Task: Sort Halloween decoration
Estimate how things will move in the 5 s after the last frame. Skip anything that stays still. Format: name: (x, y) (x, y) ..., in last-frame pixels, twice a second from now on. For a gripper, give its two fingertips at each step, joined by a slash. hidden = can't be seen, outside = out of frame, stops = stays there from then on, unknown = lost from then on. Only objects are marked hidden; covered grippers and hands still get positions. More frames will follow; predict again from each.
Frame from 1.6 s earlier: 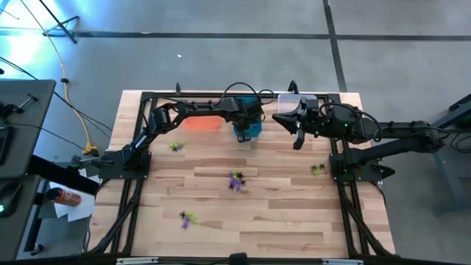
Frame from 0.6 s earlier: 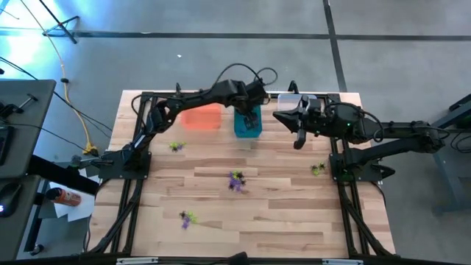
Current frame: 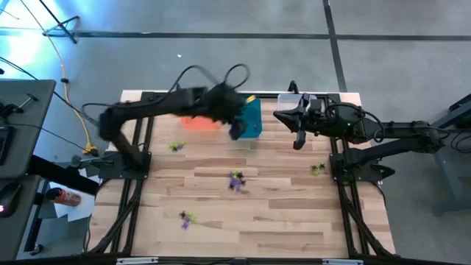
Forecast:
robot's left gripper: (241, 115)/(247, 125) (218, 126)/(221, 134) (206, 126)/(209, 136) (204, 128)/(207, 139) (204, 128)/(207, 138) (204, 128)/(208, 138) (205, 129)/(208, 139) (205, 129)/(208, 139) (205, 128)/(208, 138) stops
robot's right gripper: (274, 114)/(274, 114) (258, 136)/(258, 136) (240, 176)/(241, 170) (234, 196)/(236, 191) (237, 191)/(246, 186) (234, 189)/(243, 186) (236, 191)/(243, 188) (243, 190)/(244, 190) (248, 191)/(248, 191) (269, 173)/(269, 173) (262, 145)/(262, 145)

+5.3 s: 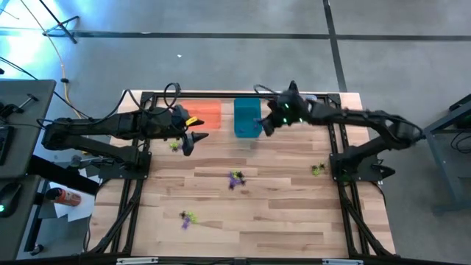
purple toy spider: (256, 121) hidden hidden hidden hidden hidden hidden (243, 130) stops
robot's left gripper: (204, 123)/(208, 134) (203, 121)/(208, 132) (203, 121)/(208, 132) (206, 123)/(211, 134) (208, 124)/(213, 135) (207, 123)/(212, 133) (208, 126)/(212, 137) (197, 153)/(196, 165) (185, 205)/(179, 218) (186, 220)/(182, 232) (184, 221)/(181, 231)
robot's right gripper: (258, 122)/(258, 122) (251, 119)/(251, 119) (250, 124)/(250, 124) (249, 122)/(249, 122) (244, 118)/(249, 115) (238, 113)/(243, 107) (258, 138)/(263, 133) (250, 148)/(255, 143) (253, 163)/(256, 156) (258, 177)/(261, 169) (258, 176)/(262, 168)

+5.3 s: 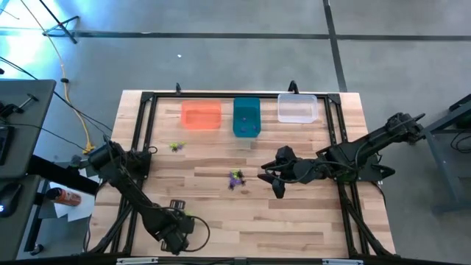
robot's left gripper: (181, 222)/(179, 229) (182, 224)/(181, 228) (181, 230)/(181, 230) (180, 228)/(179, 230) (187, 221)/(184, 231) (188, 226)/(184, 235) (191, 227)/(187, 234) (189, 231)/(189, 231) (188, 233)/(188, 233) (226, 171)/(226, 171) (227, 159)/(227, 159)
robot's right gripper: (258, 176)/(262, 168) (259, 173)/(263, 165) (259, 173)/(263, 165) (259, 171)/(263, 163) (259, 171)/(263, 163) (259, 169)/(263, 162) (259, 168)/(263, 160) (259, 167)/(263, 160) (259, 168)/(263, 160) (255, 166)/(259, 157) (248, 154)/(252, 145)

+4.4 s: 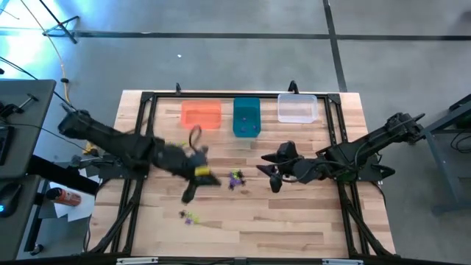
robot's left gripper: (221, 183)/(221, 183) (227, 159)/(227, 160) (227, 157)/(227, 157) (228, 153)/(228, 154) (244, 140)/(244, 141) (249, 122)/(249, 122) (246, 125)/(246, 125) (244, 123)/(245, 125) (242, 121)/(247, 128) (244, 115)/(250, 122) (245, 116)/(250, 123)
robot's right gripper: (257, 166)/(261, 158) (251, 157)/(255, 147) (238, 157)/(241, 148) (245, 155)/(245, 153) (262, 145)/(262, 144) (268, 142)/(268, 142) (265, 144)/(265, 144) stops

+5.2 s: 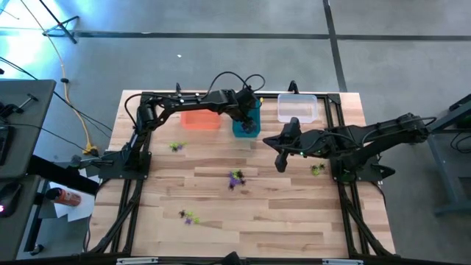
robot's left gripper: (245, 117)/(251, 124) (252, 101)/(257, 109) (239, 113)/(242, 121) (224, 142)/(223, 153) (213, 137)/(211, 149) (210, 130)/(209, 141) stops
robot's right gripper: (264, 140)/(264, 140) (262, 136)/(262, 136) (268, 133)/(268, 133) (266, 139)/(266, 139) (250, 147)/(250, 147) (231, 165)/(232, 162) (229, 186)/(229, 181) stops

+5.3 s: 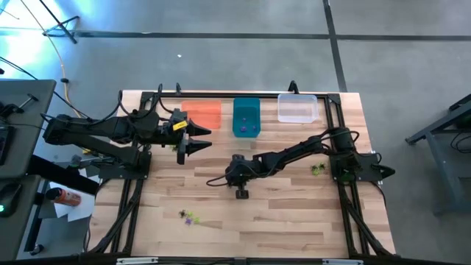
robot's right gripper: (228, 181)/(228, 181) (224, 179)/(224, 179) (232, 168)/(232, 168) (262, 146)/(262, 146) (261, 140)/(261, 140) (255, 130)/(255, 130) (244, 99)/(244, 99) (251, 110)/(251, 110) (250, 116)/(250, 116) stops

